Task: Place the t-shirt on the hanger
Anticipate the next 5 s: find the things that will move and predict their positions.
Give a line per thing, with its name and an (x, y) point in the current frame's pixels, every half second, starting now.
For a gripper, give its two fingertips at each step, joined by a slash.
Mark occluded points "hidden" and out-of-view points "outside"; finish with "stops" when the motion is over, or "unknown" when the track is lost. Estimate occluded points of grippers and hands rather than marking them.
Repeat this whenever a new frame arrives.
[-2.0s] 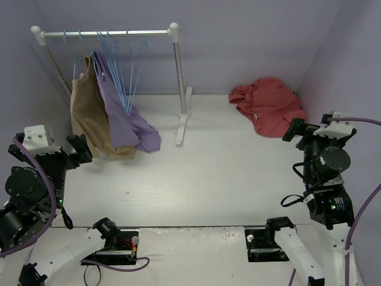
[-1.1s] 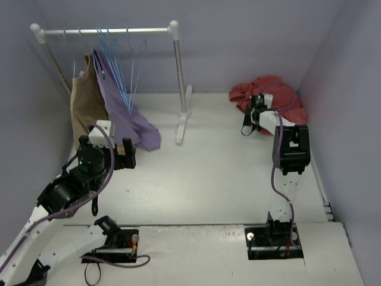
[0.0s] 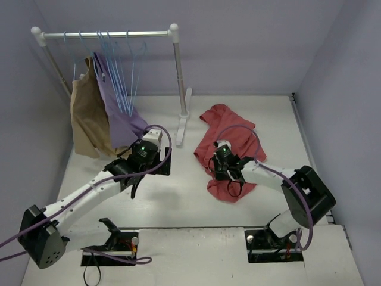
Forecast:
red t-shirt: (230, 151) (230, 155) (230, 155) (228, 154) (188, 111) (193, 162) (191, 162) (188, 170) stops
robot's left gripper: (147, 161)/(169, 164) (178, 152)/(197, 152) (195, 156)/(205, 155) (199, 141)/(200, 141) (168, 71)/(170, 71) (166, 136)/(167, 136) (158, 129)/(159, 129) (152, 165)/(153, 165) (155, 161)/(156, 161) stops
robot's right gripper: (215, 176)/(216, 176) (218, 182)/(219, 182) (219, 183)/(221, 183) (218, 162)/(220, 162) (238, 84)/(241, 83) (213, 142)/(214, 141) (200, 137)/(202, 136) (201, 176)/(208, 169) (204, 176)/(217, 169) (205, 174)/(215, 169) (210, 171)/(212, 171)

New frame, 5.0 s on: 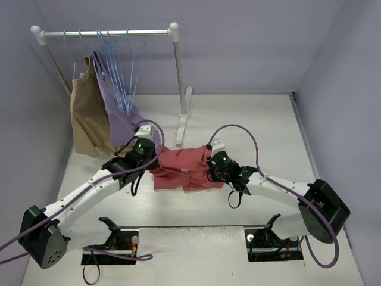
red t-shirt: (188, 170) (187, 131) (182, 138) (177, 162) (175, 165) stops
blue wire hanger: (135, 69) (135, 69) (135, 69) (135, 69) (135, 69) (135, 69) (135, 69) (135, 69) (137, 70) (142, 69) (130, 61)
robot's left gripper: (155, 159)/(156, 159) (162, 87)/(163, 87) (152, 94)/(154, 94) (153, 163)/(154, 163) (145, 146)/(146, 146) (142, 160)/(152, 158) (132, 93)/(149, 94) (130, 85)/(145, 87) (136, 93)/(141, 94) (136, 89)/(137, 90) (127, 78)/(129, 78)
robot's right gripper: (210, 171)/(212, 171) (215, 82)/(217, 81) (209, 102)/(210, 100) (212, 167)/(214, 166) (206, 148)/(208, 147) (203, 157)/(205, 156) (199, 156)/(201, 156) stops

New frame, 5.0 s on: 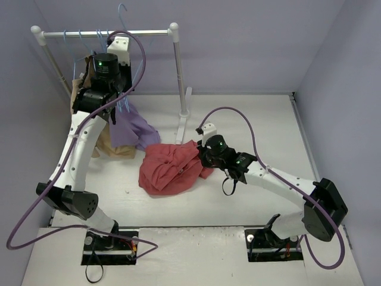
red t-shirt: (173, 168) (174, 169) (179, 165) (182, 164) (184, 164) (184, 164) (187, 162) (199, 155) (204, 152) (207, 154) (207, 154)
blue wire hanger: (130, 58) (138, 96) (161, 140) (168, 151) (172, 154) (178, 152) (187, 147) (197, 137) (202, 134) (206, 135) (203, 135)
robot's left gripper: (128, 77)/(129, 78) (128, 116)/(130, 116) (148, 162)/(148, 162) (152, 168)/(153, 169) (155, 169)/(156, 170) (158, 166)/(158, 167) (169, 164)/(170, 165) (181, 159)/(181, 160) (185, 154)/(186, 155) stops
robot's right gripper: (199, 155)/(200, 155) (202, 154)/(203, 153) (209, 140)/(211, 140) (215, 139)/(217, 139) (216, 139)/(217, 138) (215, 139)/(216, 139) (211, 136)/(213, 136) (210, 116)/(211, 115) (212, 115)/(213, 114) (220, 120)/(222, 119) (225, 118)/(227, 117)

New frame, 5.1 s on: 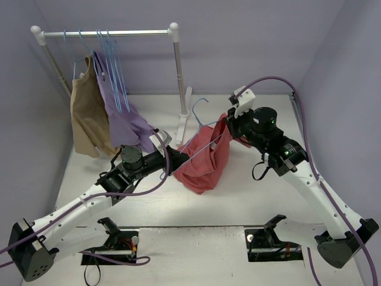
red t-shirt: (207, 154) (207, 149) (207, 148) (206, 150) (202, 153) (206, 153) (210, 155) (213, 155) stops
blue wire hanger: (202, 135) (211, 123) (215, 122) (212, 128) (204, 131) (210, 127) (217, 123) (219, 120) (220, 120) (221, 122) (222, 123)
robot's left gripper: (188, 155)/(189, 156) (198, 144)/(198, 145) (204, 143)/(205, 144) (200, 144)/(200, 145) (193, 146)/(193, 147) (194, 146)/(194, 146) (171, 110)/(179, 116) (186, 149)/(198, 151) (191, 156)/(203, 157) (195, 159)/(207, 160) (188, 161)/(200, 162)
robot's right gripper: (224, 118)/(226, 117) (215, 116)/(216, 115) (212, 120)/(221, 113) (220, 122)/(236, 110) (218, 122)/(232, 106) (216, 119)/(219, 114) (224, 121)/(225, 119) (228, 119)/(229, 117) (228, 119)/(230, 117) (228, 121)/(230, 119) (229, 123)/(231, 121)

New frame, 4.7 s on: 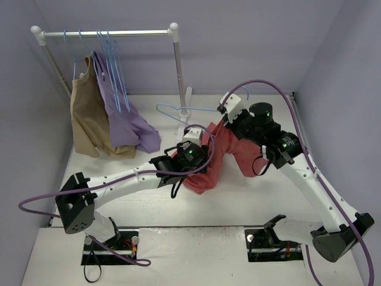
red t-shirt: (214, 155) (217, 156) (209, 152) (204, 148) (201, 145) (198, 143) (197, 139) (196, 138) (197, 142) stops
blue wire hanger: (221, 122) (223, 125) (220, 128) (217, 131) (215, 132) (210, 132) (206, 126) (205, 123) (204, 126) stops
robot's left gripper: (193, 160)/(205, 162) (188, 160)/(193, 160) (172, 132)/(173, 132) (163, 122)/(164, 122) (153, 114)/(154, 114) (155, 110)/(156, 110) (156, 109)/(157, 110) (163, 92)/(165, 93) (168, 104)/(169, 104) (176, 96)/(177, 96) (184, 98)/(185, 98)
robot's right gripper: (228, 121)/(230, 119) (230, 124)/(231, 122) (229, 127)/(230, 125) (226, 130)/(228, 128) (228, 130)/(229, 129) (221, 134)/(223, 132) (216, 126)/(217, 124) (216, 120)/(218, 118) (215, 127)/(216, 125) stops

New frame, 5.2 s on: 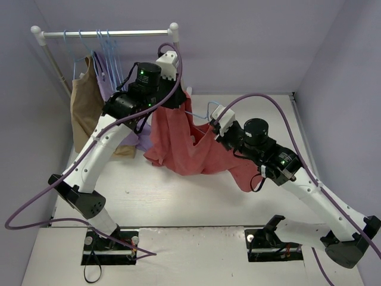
red t-shirt: (199, 144) (199, 146) (198, 151) (200, 153) (200, 156) (200, 157) (200, 157) (200, 158) (200, 159) (200, 161) (205, 160)
blue wire hanger: (203, 126) (201, 130) (201, 132) (203, 133) (201, 134) (200, 135) (199, 136) (199, 136) (198, 138) (197, 140) (202, 138)
robot's left gripper: (185, 97)/(186, 98) (184, 100)/(186, 100) (176, 100)/(184, 104) (154, 118)/(160, 126) (156, 120)/(160, 129) (158, 121)/(162, 130) (158, 122)/(163, 133) (157, 116)/(163, 127) (162, 118)/(166, 130) (165, 126)/(167, 135) (171, 138)/(171, 141)
robot's right gripper: (212, 129)/(213, 127) (209, 133)/(211, 131) (210, 134)/(212, 132) (210, 135)/(212, 133) (208, 137)/(209, 135) (206, 139)/(207, 137) (205, 140)/(206, 138) (205, 140)/(206, 138) (203, 142)/(204, 140) (203, 143)/(204, 140) (208, 139)/(209, 137)

